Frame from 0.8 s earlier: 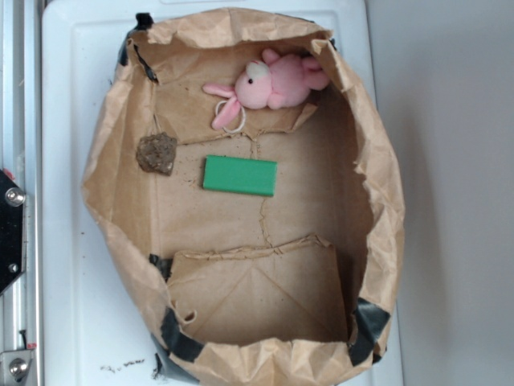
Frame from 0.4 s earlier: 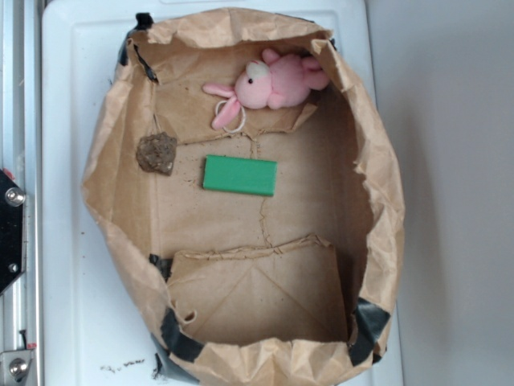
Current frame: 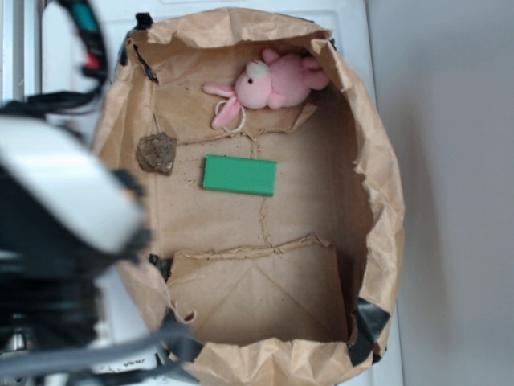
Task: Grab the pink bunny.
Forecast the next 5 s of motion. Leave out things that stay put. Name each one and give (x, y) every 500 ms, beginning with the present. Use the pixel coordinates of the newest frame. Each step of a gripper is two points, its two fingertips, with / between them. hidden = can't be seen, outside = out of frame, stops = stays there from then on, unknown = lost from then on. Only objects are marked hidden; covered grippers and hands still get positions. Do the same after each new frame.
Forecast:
black robot gripper: outside (235, 264)/(234, 127) (248, 252)/(243, 115) (264, 229)/(250, 92) (281, 185)/(252, 54) (289, 176)/(256, 48) (286, 176)/(254, 50) (288, 174)/(255, 49) (300, 159)/(266, 44) (303, 137)/(276, 47) (296, 117)/(278, 59)

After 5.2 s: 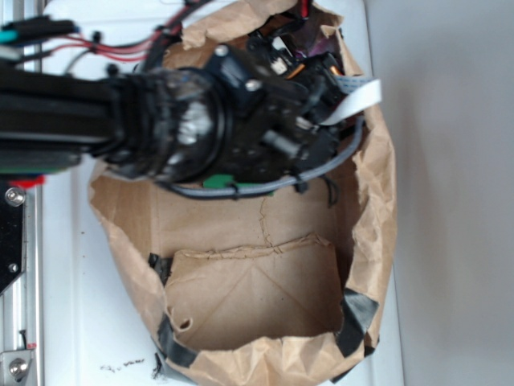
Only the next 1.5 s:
black robot gripper: (293, 110)/(278, 64) (287, 107)/(273, 70) (242, 146)/(228, 109) (226, 160)/(211, 122)

